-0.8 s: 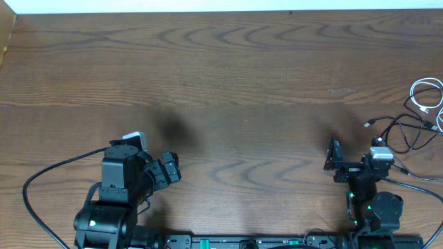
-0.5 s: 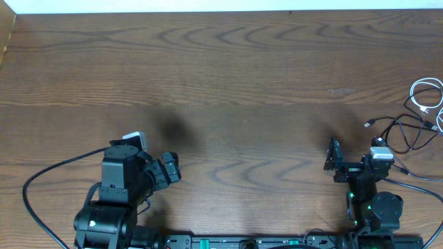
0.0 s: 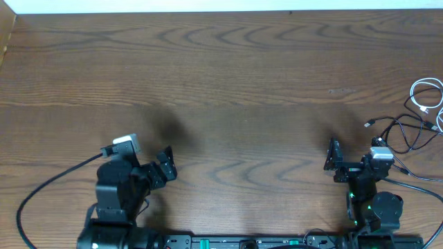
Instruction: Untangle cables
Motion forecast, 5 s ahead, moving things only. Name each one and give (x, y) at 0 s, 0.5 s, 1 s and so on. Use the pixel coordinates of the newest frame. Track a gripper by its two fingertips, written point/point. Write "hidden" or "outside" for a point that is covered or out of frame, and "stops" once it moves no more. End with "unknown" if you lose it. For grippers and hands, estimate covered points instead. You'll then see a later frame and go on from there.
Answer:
robot's left gripper: (135, 154)/(169, 147) (130, 132)/(165, 131) (125, 132)/(165, 135) (131, 138)/(168, 141) (131, 138)/(168, 141) (137, 138)/(174, 143) (145, 136)/(182, 146) stops

